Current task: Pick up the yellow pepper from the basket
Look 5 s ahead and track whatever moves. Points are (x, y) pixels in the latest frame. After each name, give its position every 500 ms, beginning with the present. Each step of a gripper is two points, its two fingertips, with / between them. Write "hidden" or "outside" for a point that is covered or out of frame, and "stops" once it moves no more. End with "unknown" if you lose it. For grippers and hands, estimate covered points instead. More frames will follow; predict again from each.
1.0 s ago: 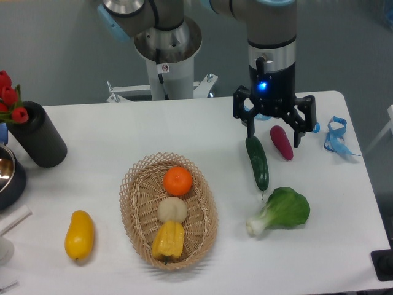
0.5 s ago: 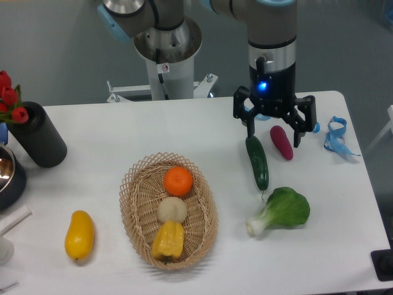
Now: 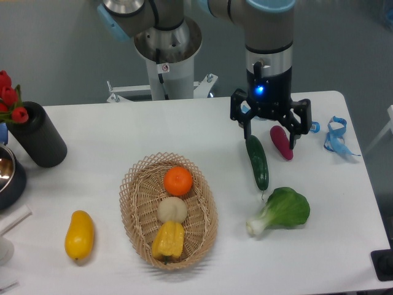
gripper: (289, 147)/(248, 138) (278, 150)/(237, 144) (247, 166)/(206, 161) (209, 199)/(169, 195) (184, 224)/(147, 216) (185, 232)/(150, 223) (186, 235)/(151, 227) (185, 241)/(151, 232) stops

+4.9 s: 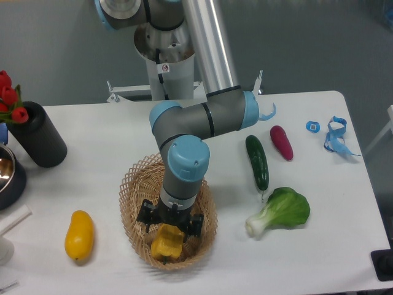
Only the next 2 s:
gripper: (183, 238)/(149, 230) (187, 240)/(153, 232) (188, 240)/(154, 232) (179, 241)/(161, 237) (178, 241)/(167, 239)

